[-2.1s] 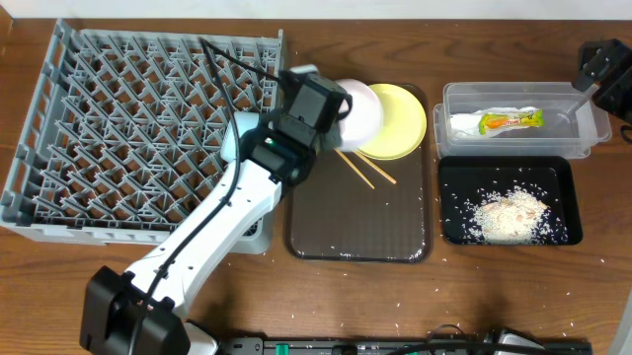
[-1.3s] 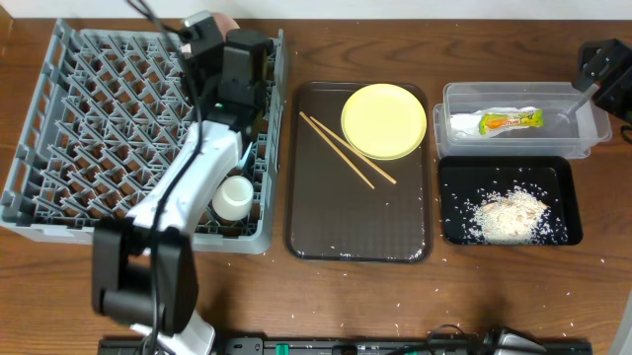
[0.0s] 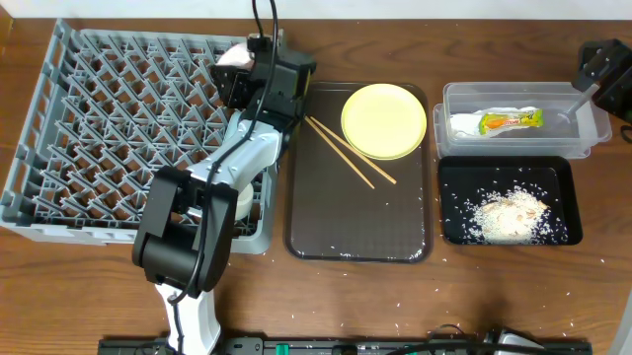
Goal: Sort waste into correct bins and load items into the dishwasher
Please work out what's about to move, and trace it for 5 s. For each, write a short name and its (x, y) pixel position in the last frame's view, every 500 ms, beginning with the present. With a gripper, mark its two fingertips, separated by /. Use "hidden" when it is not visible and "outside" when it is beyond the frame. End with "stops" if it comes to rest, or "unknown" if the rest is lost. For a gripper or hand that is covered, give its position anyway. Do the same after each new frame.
pale pink bowl: (235, 66) (242, 85) (245, 92) stops
yellow plate: (384, 121) (384, 121) (384, 121) (384, 121) (384, 121) (384, 121) (384, 121) (385, 120) (386, 123) (389, 133) (390, 135)
robot's left gripper: (213, 70)/(225, 72) (238, 76)/(257, 82) (250, 72)/(279, 80) (319, 106)/(350, 102) (336, 132)/(363, 126) (339, 129)/(363, 124) (346, 133)/(367, 131) (345, 132)/(364, 130) (347, 136)/(356, 135) (345, 143)/(346, 142) (345, 142)/(347, 142)

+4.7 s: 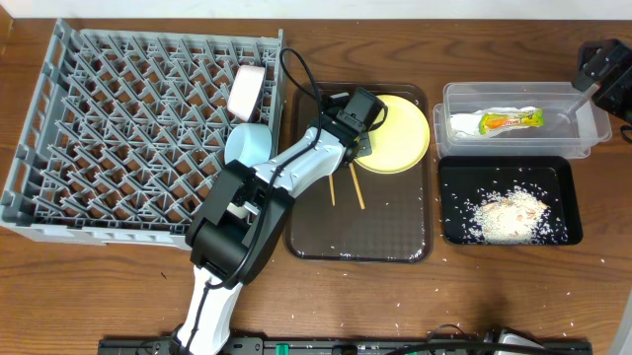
yellow plate: (388, 134) (391, 135) (388, 127) (350, 108) (276, 99) (202, 89) (164, 85) (175, 94) (174, 103) (169, 103) (165, 103)
robot's left gripper: (345, 143)/(346, 143) (349, 135)/(351, 135) (341, 129)/(343, 128) (305, 84)/(307, 83) (185, 80)/(186, 79) (129, 92)/(131, 92) (113, 98)/(115, 97) (130, 90)/(132, 89) (118, 85)/(120, 84) (180, 82)/(182, 82) (224, 103)/(226, 103)

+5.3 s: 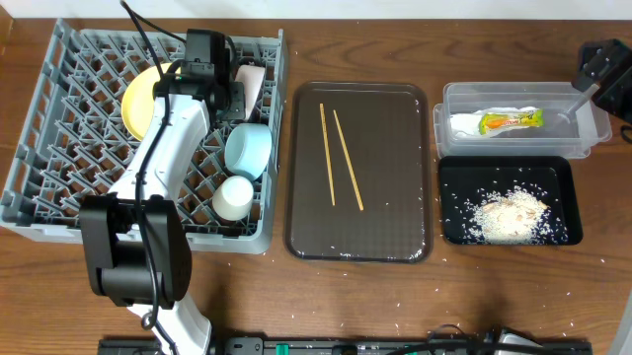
yellow plate: (162, 104) (155, 105) (149, 107) (146, 108) (149, 110) (152, 111) (163, 104) (183, 105) (191, 112) stops
robot's left gripper: (222, 103)/(224, 103) (209, 106)/(211, 106) (216, 106)/(218, 106) (191, 100)/(192, 100) (190, 107)/(192, 107) (196, 114)/(197, 114) (205, 116)/(206, 116) (206, 121)/(208, 121) (219, 105)/(230, 105) (301, 131)/(319, 130) (315, 156)/(331, 154)
robot's right gripper: (584, 46)/outside (584, 46)/outside (584, 46)/outside (584, 46)/outside (584, 46)/outside (584, 46)/outside (584, 46)/outside (584, 46)/outside (576, 61)/(626, 90) (561, 87)/(609, 118) (561, 87)/(609, 118)

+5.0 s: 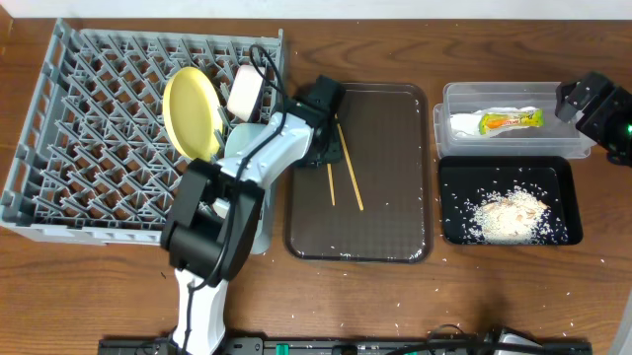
wooden chopstick: (327, 155) (329, 154) (331, 154) (277, 144) (220, 134) (206, 175) (207, 184) stops
robot's left gripper: (314, 156)/(330, 154) (326, 157)/(341, 156) (330, 157)/(333, 157) (325, 153)/(326, 153) (219, 138)/(221, 138) (184, 175)/(196, 176) (184, 171)/(208, 172) (308, 136)/(331, 136) (342, 169)/(362, 168) (348, 171)/(357, 170) (348, 172)/(350, 172)

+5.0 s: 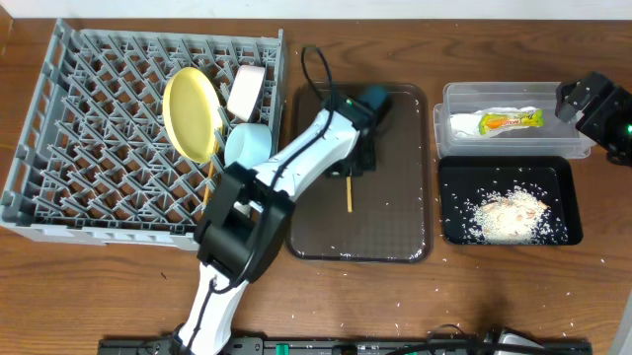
wooden chopstick: (348, 161) (248, 130) (225, 156) (208, 177) (208, 177) hidden hidden (208, 177) stops
robot's left gripper: (348, 170)/(349, 170) (252, 136)/(254, 136) (188, 162)/(192, 162) (176, 177)/(200, 177) (202, 174)/(251, 175) (189, 185)/(245, 187) (119, 176)/(179, 163) (116, 194)/(168, 177) (135, 209)/(184, 197) (142, 210)/(191, 200) (140, 211)/(189, 201)

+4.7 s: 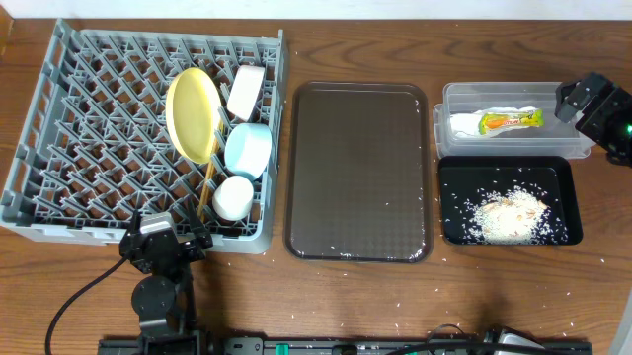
robot's right gripper: (561, 88)/(609, 119) (561, 88)/(609, 119) (561, 88)/(609, 119) (556, 97)/(604, 128) (482, 105)/(539, 109) (431, 172)/(482, 164) (424, 206)/(473, 196) (423, 213)/(472, 202) (424, 215)/(473, 203) (428, 213)/(478, 200) (428, 213)/(478, 200)

